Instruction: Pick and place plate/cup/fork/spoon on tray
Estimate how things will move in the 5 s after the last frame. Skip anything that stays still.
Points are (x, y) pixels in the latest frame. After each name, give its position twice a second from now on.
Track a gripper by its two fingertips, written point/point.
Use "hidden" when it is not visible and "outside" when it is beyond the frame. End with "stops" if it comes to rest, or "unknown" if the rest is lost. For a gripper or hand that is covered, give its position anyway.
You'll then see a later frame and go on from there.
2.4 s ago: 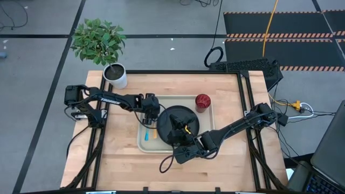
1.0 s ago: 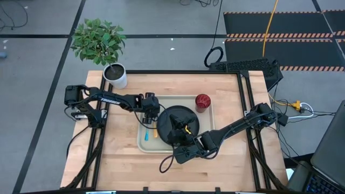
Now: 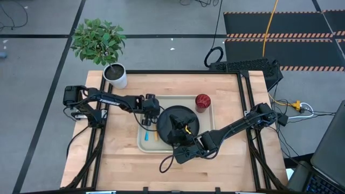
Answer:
robot's left gripper: (155, 109)/(154, 113) (155, 107)/(155, 111) (154, 105)/(153, 109) (153, 108)/(152, 112) (153, 107)/(153, 111) (154, 107)/(153, 111) (152, 107)/(151, 111) (153, 107)/(152, 110) (153, 106)/(152, 109) (155, 106)/(154, 110) (156, 117)/(156, 121)

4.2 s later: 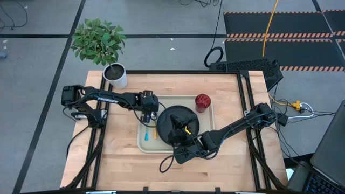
robot's left gripper: (153, 105)/(152, 109) (155, 108)/(155, 111) (157, 120)/(157, 124) (145, 109)/(146, 114) (132, 102)/(132, 107) (136, 104)/(136, 108) (130, 103)/(130, 107) (135, 110)/(135, 114) (135, 114)/(135, 114) stops
robot's right gripper: (171, 114)/(172, 114) (171, 114)/(172, 114) (177, 113)/(177, 113) (194, 112)/(195, 112) (201, 114)/(201, 114) (201, 114)/(201, 113) (210, 116)/(210, 115) (211, 116)/(211, 115) (210, 119)/(210, 118) (212, 116)/(211, 116) (215, 115)/(215, 114)

